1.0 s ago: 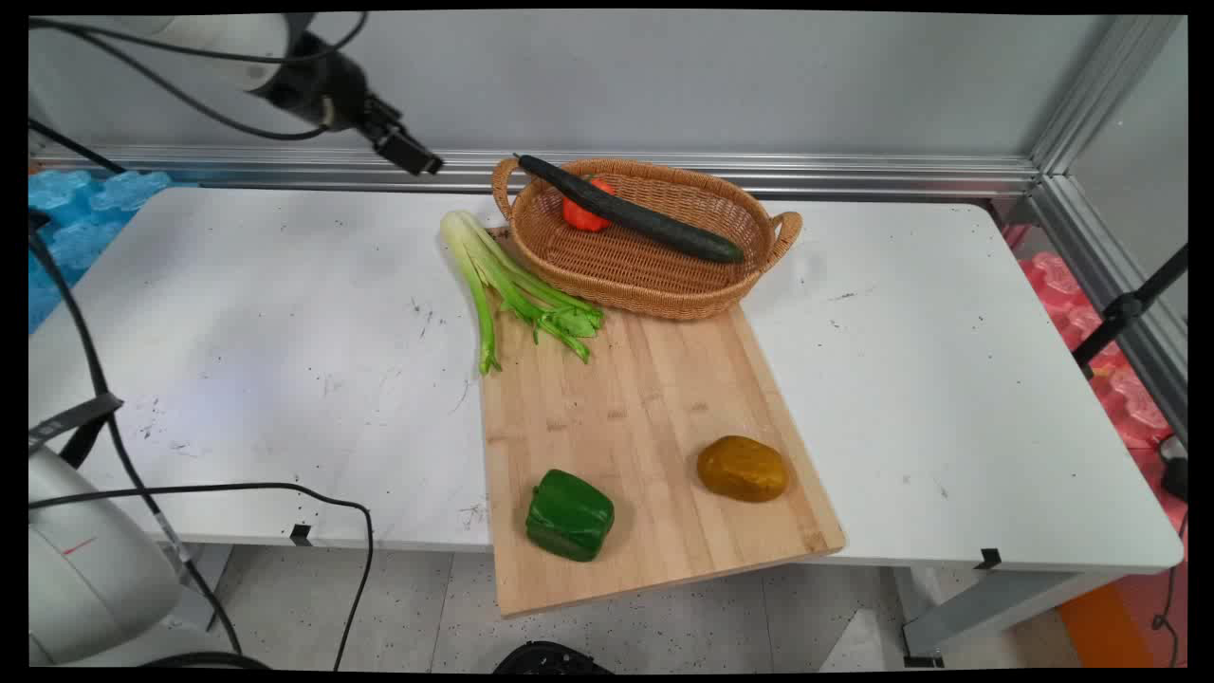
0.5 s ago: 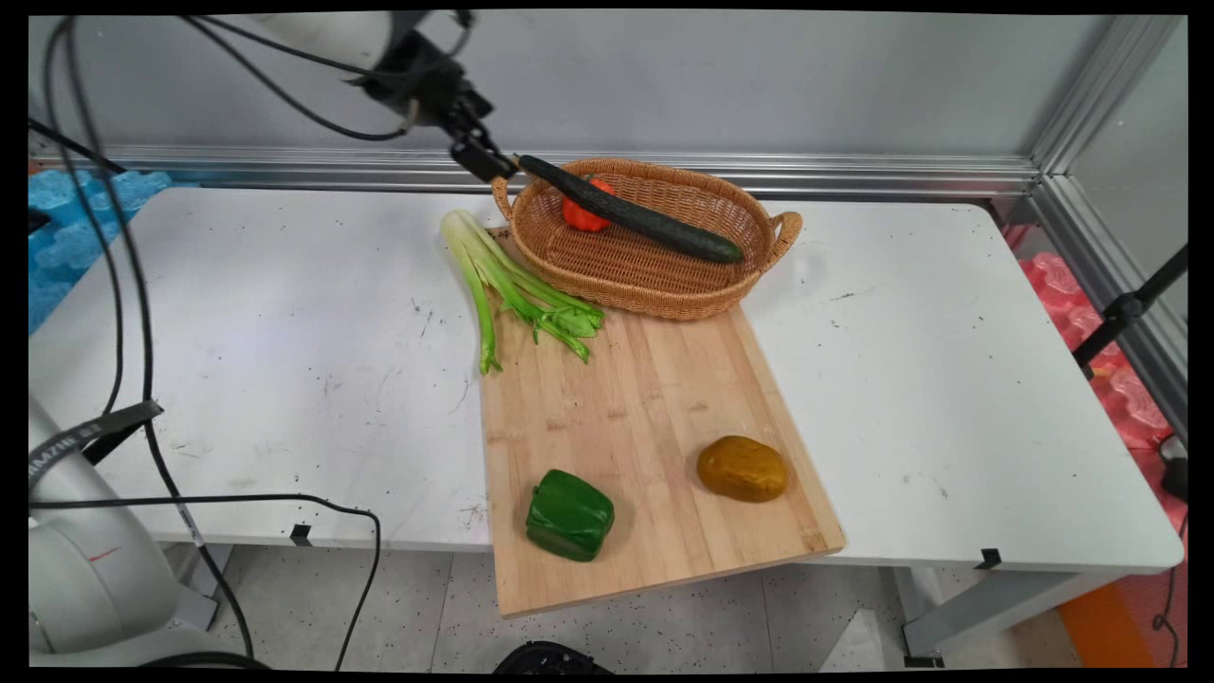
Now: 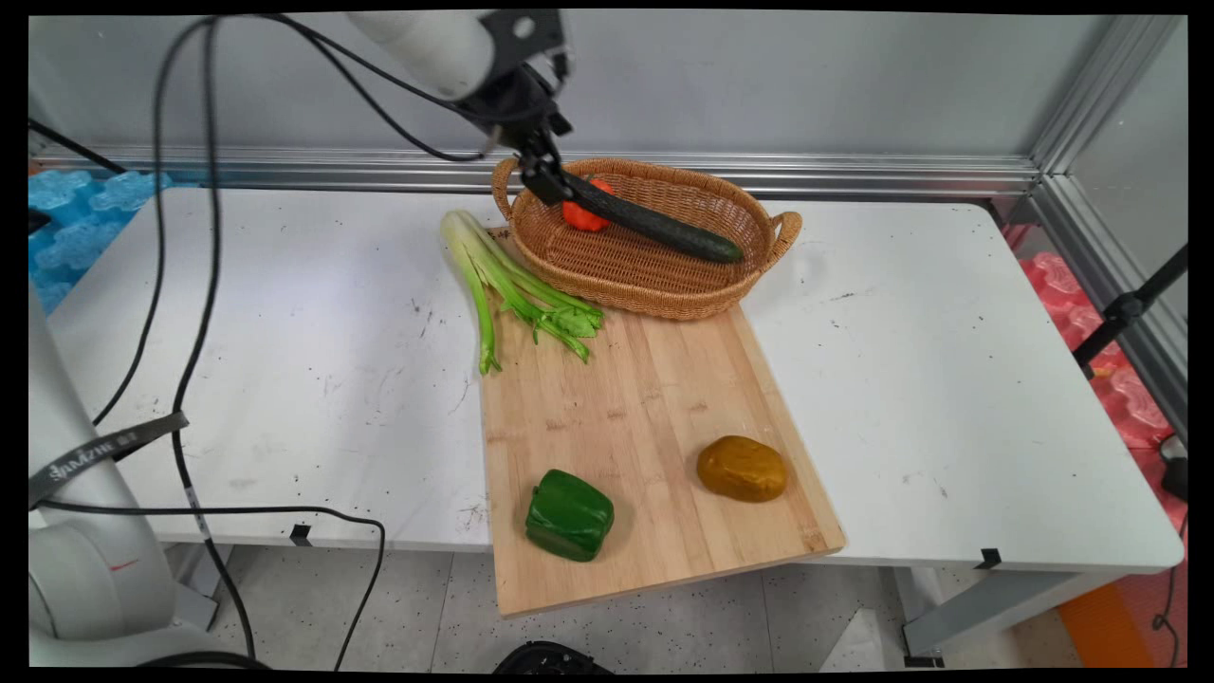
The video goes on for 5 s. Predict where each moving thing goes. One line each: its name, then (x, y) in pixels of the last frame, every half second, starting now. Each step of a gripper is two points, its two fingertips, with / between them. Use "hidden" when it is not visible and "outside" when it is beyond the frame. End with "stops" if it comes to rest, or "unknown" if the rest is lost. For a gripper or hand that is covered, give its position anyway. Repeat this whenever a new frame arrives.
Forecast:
dark green cucumber: (632, 214) (632, 214) (632, 214) (631, 214) (622, 202) (611, 189) (586, 152) (561, 173) (560, 232) (579, 299) (602, 345)
black robot gripper: (550, 203)/(569, 193) (593, 231)/(606, 217) (614, 244)/(625, 225) (619, 242)/(631, 221) (607, 225)/(620, 206) (594, 206)/(608, 189) (575, 171)/(590, 154) (564, 196)/(576, 177) (570, 257)/(579, 237) (593, 323)/(599, 302) (619, 369)/(620, 344)

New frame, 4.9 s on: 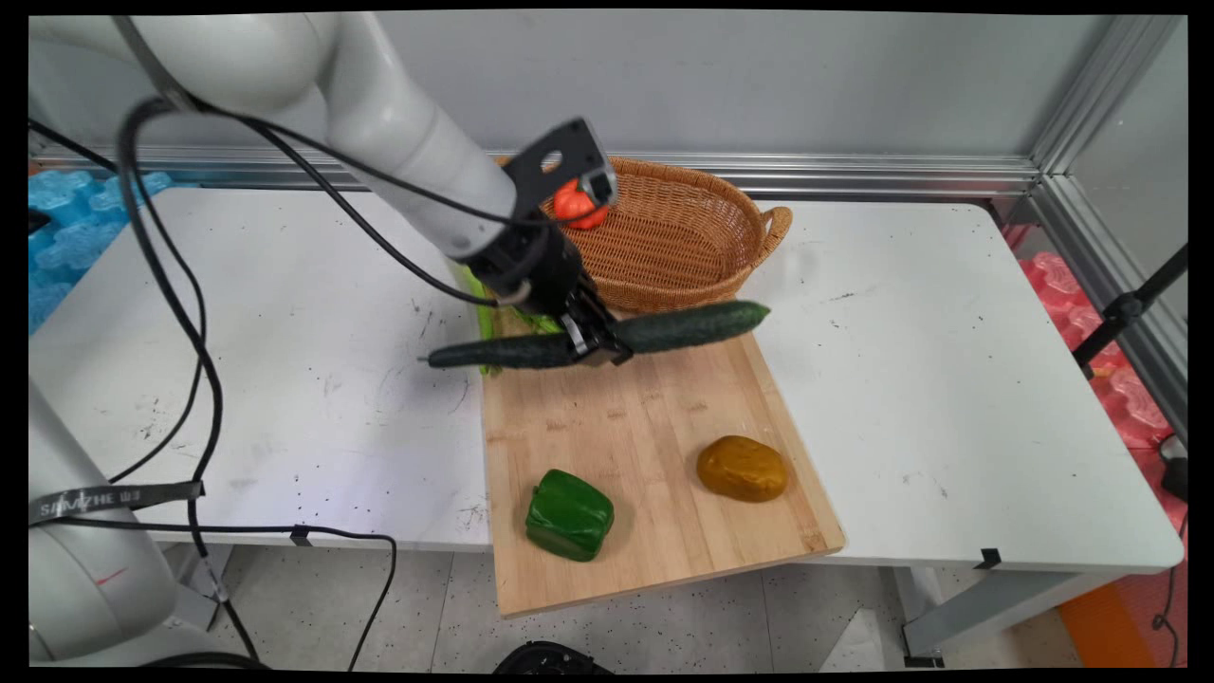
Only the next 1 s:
dark green cucumber: (599, 340) (610, 359) (620, 379)
black robot gripper: (616, 362)/(618, 340) (627, 387)/(624, 356) (637, 411)/(629, 373)

